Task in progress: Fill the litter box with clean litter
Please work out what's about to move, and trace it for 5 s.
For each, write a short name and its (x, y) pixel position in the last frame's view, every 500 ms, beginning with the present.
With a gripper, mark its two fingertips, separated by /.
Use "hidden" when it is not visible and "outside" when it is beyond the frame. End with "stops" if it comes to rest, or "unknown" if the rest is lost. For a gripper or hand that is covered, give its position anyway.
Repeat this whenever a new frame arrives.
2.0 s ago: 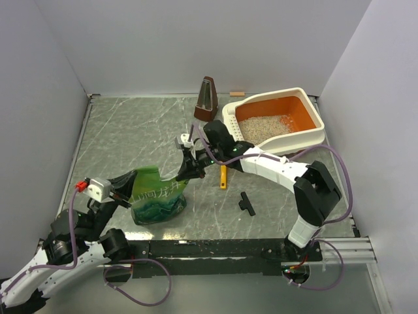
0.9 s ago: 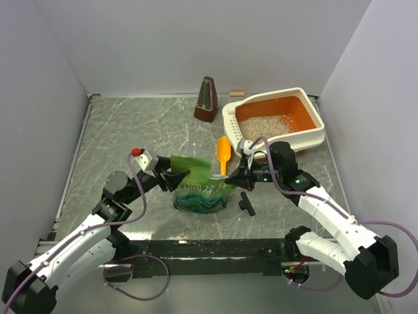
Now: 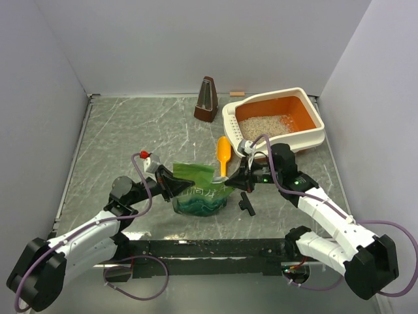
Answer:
green litter bag: (201, 190) (195, 193) (194, 193) (193, 194) (193, 194) (193, 194) (193, 197) (194, 204) (195, 209) stops
robot's left gripper: (194, 183)/(194, 183) (188, 186)/(188, 186) (184, 186)/(184, 186) (185, 188)/(185, 188) (185, 189)/(185, 189) (185, 189)/(185, 189) (182, 187)/(182, 187) (176, 204)/(176, 204) (176, 211)/(176, 211) (174, 211)/(174, 211) (171, 211)/(171, 211)
robot's right gripper: (225, 183)/(225, 182) (225, 187)/(228, 176) (222, 187)/(223, 176) (222, 191)/(221, 181) (221, 191)/(219, 181) (218, 186)/(218, 186) (218, 186)/(218, 186) (222, 201)/(222, 201) (224, 208)/(225, 208) (220, 192)/(225, 186) (214, 224)/(214, 209)

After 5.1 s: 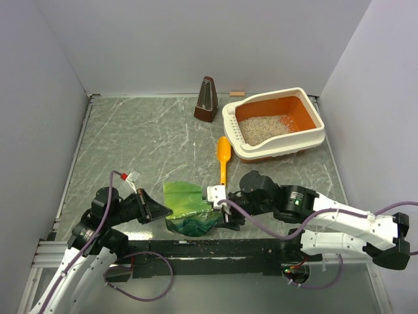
green litter bag: (192, 209) (190, 209) (189, 209) (189, 210) (192, 215) (198, 216) (202, 216) (202, 216) (203, 211) (201, 199) (201, 195)
robot's left gripper: (171, 211)/(171, 211) (171, 211)/(171, 211) (171, 210)/(171, 210) (170, 209)/(170, 209) (165, 192)/(170, 198) (180, 185)/(186, 194) (191, 191)/(197, 207) (197, 196)/(201, 214) (200, 207)/(200, 207) (196, 188)/(196, 188) (195, 186)/(195, 186)
robot's right gripper: (214, 226)/(213, 211) (209, 223)/(208, 208) (206, 220)/(206, 205) (204, 215)/(204, 211) (208, 212)/(208, 212) (214, 210)/(214, 210) (218, 207)/(218, 207) (218, 207)/(218, 207) (218, 204)/(218, 204) (215, 187)/(215, 187) (215, 188)/(219, 181)

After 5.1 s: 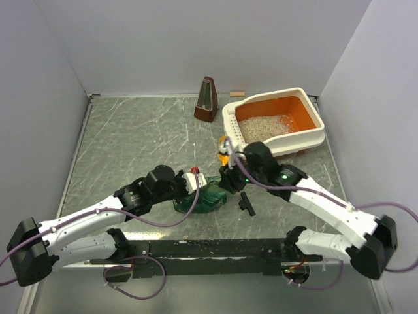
green litter bag: (201, 195) (201, 190) (200, 186) (194, 186) stops
black bag clip: (246, 203) (246, 203) (246, 203) (246, 203) (246, 203) (246, 202) (247, 199) (241, 190) (226, 184) (218, 188) (214, 186)
robot's left gripper: (195, 185)/(195, 185) (194, 184)/(194, 184) (189, 178)/(189, 178) (184, 179)/(184, 179) (184, 180)/(184, 180) (184, 180)/(184, 180) (185, 180)/(185, 180) (183, 171)/(192, 183) (190, 159)/(199, 175) (198, 163)/(202, 176) (198, 165)/(198, 177)
robot's right gripper: (218, 185)/(224, 178) (244, 187)/(252, 183) (243, 202)/(253, 199) (240, 209)/(251, 206) (241, 206)/(250, 203) (241, 204)/(249, 201) (247, 198)/(247, 198) (249, 187)/(249, 187) (225, 186)/(225, 186) (229, 186)/(229, 186) (219, 182)/(219, 182)

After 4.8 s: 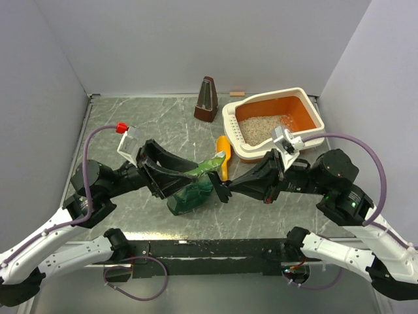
black bag clip: (219, 187) (207, 185) (204, 186) (204, 186) (204, 186) (198, 187) (213, 159) (224, 146) (222, 146) (217, 151) (211, 157)
robot's left gripper: (197, 165)/(198, 177) (201, 168)/(201, 176) (199, 176)/(199, 176) (199, 177)/(199, 177) (200, 177)/(200, 177) (199, 174)/(200, 180) (191, 164)/(198, 178) (190, 168)/(199, 180) (189, 176)/(195, 185) (191, 179)/(191, 179) (190, 179)/(190, 179)
robot's right gripper: (224, 184)/(224, 184) (212, 180)/(212, 180) (213, 186)/(214, 173) (223, 195)/(222, 171) (206, 190)/(206, 169) (204, 184)/(204, 184) (219, 159)/(219, 158) (232, 144)/(233, 144) (228, 147)/(229, 145) (223, 149)/(224, 148) (213, 159)/(213, 157)

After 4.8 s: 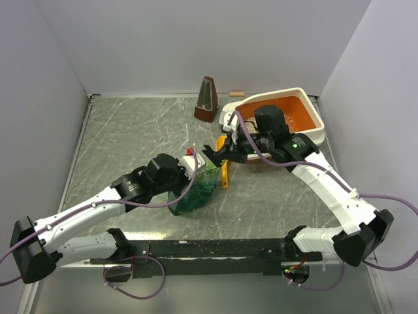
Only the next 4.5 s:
green litter bag: (194, 186) (194, 187) (193, 188) (192, 189) (188, 192) (183, 196) stops
black bag clip: (212, 156) (209, 159) (207, 162) (207, 167) (202, 173) (197, 180) (195, 183) (196, 180) stops
robot's left gripper: (191, 179)/(191, 179) (190, 180)/(190, 180) (189, 180)/(189, 180) (188, 180)/(188, 180) (185, 181)/(185, 181) (181, 183)/(181, 183) (178, 184)/(178, 184) (180, 182)/(180, 182) (179, 180)/(180, 181) (162, 138)/(186, 152)
robot's right gripper: (217, 155)/(218, 154) (210, 160)/(209, 158) (211, 161)/(210, 159) (211, 165)/(211, 163) (208, 173)/(207, 171) (202, 181)/(201, 179) (199, 198)/(193, 178) (205, 196)/(202, 173) (211, 152)/(226, 131) (224, 132)/(248, 125)

